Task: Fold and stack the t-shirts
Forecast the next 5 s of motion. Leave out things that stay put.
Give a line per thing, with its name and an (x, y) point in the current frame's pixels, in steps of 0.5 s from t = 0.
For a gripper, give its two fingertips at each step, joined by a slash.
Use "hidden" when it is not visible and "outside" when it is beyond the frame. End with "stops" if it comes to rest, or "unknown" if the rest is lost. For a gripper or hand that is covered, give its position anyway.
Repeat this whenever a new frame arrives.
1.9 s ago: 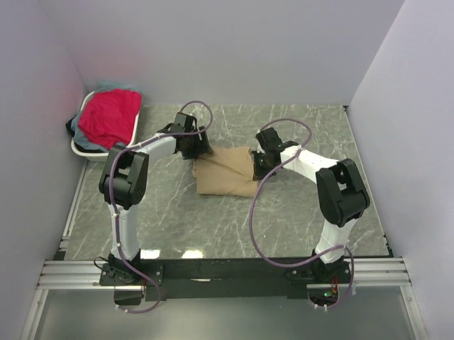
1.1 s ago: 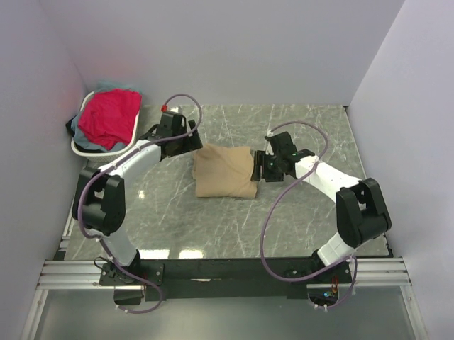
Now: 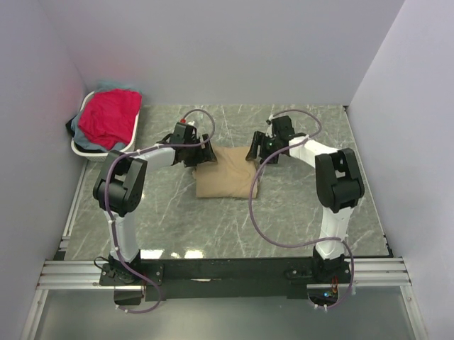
tan folded t-shirt: (226, 171) (233, 170) (241, 169) (241, 169) (243, 170) (245, 173) (235, 181) stops
robot's left gripper: (201, 164)/(217, 160) (208, 167)/(216, 165) (208, 170)/(215, 168) (205, 171)/(218, 167) (214, 178)/(228, 175) (228, 182)/(229, 182) (215, 185)/(215, 185) (195, 183)/(212, 181) (196, 161)/(215, 159) (216, 172)/(231, 168) (214, 171)/(229, 168)
robot's right gripper: (246, 159)/(259, 163) (243, 163)/(243, 163) (255, 156)/(255, 156) (255, 152)/(264, 157) (264, 165)/(276, 170) (254, 178)/(258, 179) (251, 191)/(252, 192) (254, 188)/(271, 193) (255, 166)/(264, 169) (250, 189)/(255, 191) (264, 196)/(270, 199)

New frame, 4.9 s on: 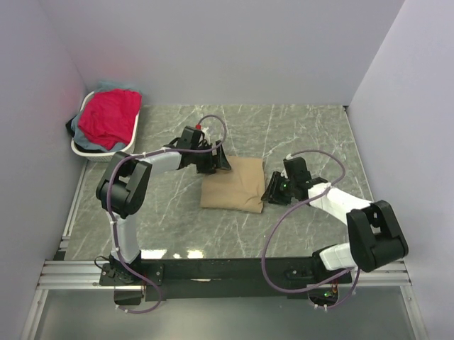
tan folded t-shirt: (232, 182) (232, 182) (232, 182) (232, 182) (232, 182) (232, 182) (232, 182) (231, 182) (222, 182) (226, 157) (260, 124)
robot's left gripper: (214, 171)/(230, 168) (206, 164)/(224, 161) (170, 141)/(195, 135) (139, 144)/(167, 135) (141, 147)/(169, 138) (138, 149)/(166, 140) (137, 153)/(165, 145) (135, 155)/(163, 147) (136, 157)/(164, 149) (140, 158)/(168, 151) (150, 158)/(177, 153)
robot's right gripper: (262, 198)/(268, 200) (265, 179)/(280, 185) (269, 156)/(288, 160) (273, 160)/(294, 163) (267, 164)/(287, 166) (265, 167)/(285, 170) (260, 173)/(278, 177) (253, 178)/(268, 184) (237, 179)/(249, 184) (231, 163)/(231, 163) (277, 119)/(277, 119)

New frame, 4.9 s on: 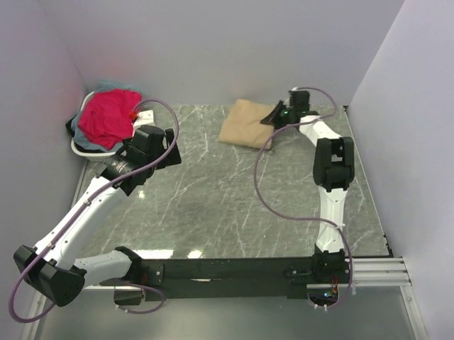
tan folded t-shirt: (248, 124) (293, 126) (323, 125) (312, 114) (310, 107) (308, 100) (309, 123) (284, 109) (295, 127) (277, 113) (287, 122)
robot's left gripper: (148, 158)/(175, 153) (155, 158)/(181, 153) (159, 159)/(185, 154) (160, 159)/(186, 155) (161, 159)/(187, 155) (165, 158)/(190, 154) (167, 158)/(193, 155) (167, 160)/(193, 157) (169, 160)/(194, 159) stops
robot's right gripper: (262, 123)/(262, 123) (314, 139)/(314, 139) (335, 133)/(335, 133) (322, 110)/(322, 111) (317, 116)/(317, 116) (307, 93)/(307, 93) (313, 117)/(314, 117) (286, 98)/(287, 98) (301, 119)/(302, 119) (283, 105)/(284, 105) (294, 114)/(295, 114)

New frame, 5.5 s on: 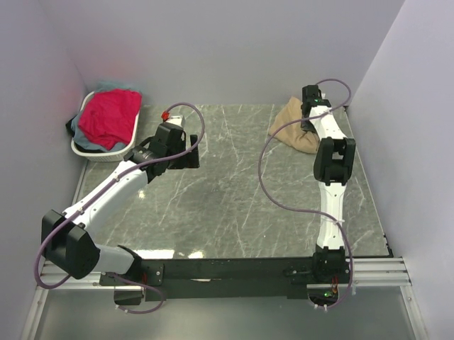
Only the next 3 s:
tan folded t-shirt: (298, 128) (307, 128) (317, 128) (325, 127) (327, 127) (330, 127) (332, 127)
robot's right gripper: (311, 133)/(312, 133) (321, 134)/(322, 134) (331, 132)/(332, 132) (337, 139)/(338, 139) (330, 135)/(342, 150) (303, 124)/(320, 136) (272, 141)/(294, 145)

